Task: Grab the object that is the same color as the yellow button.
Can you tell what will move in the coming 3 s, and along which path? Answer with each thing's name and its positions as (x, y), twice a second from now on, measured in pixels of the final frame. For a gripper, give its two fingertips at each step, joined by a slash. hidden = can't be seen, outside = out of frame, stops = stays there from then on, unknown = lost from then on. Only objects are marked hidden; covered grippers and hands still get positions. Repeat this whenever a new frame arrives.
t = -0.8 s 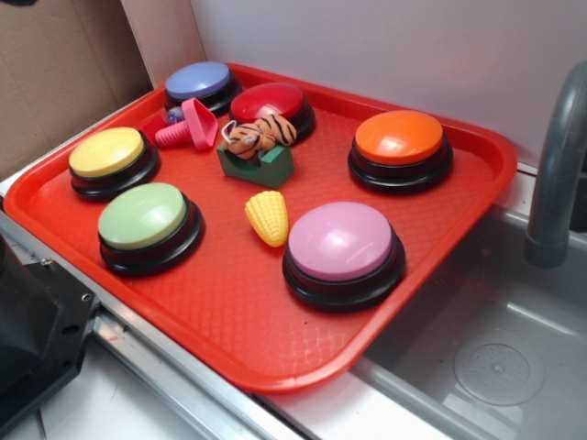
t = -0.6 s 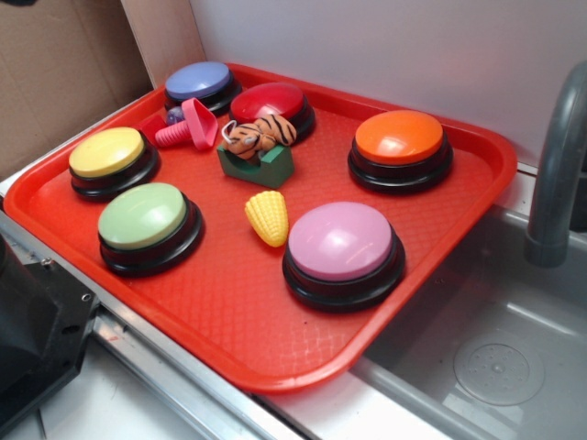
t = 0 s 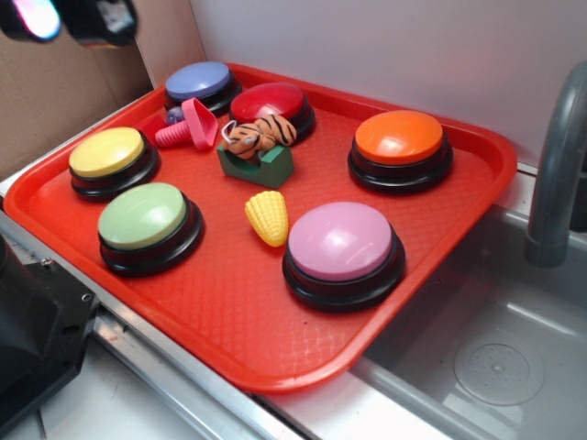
robot's right gripper: (53, 38)/(113, 39) (154, 115)/(228, 107) (220, 174)/(297, 161) (245, 216)/(320, 196) (245, 233)/(316, 209) (250, 235)/(305, 217) (250, 205)/(305, 196)

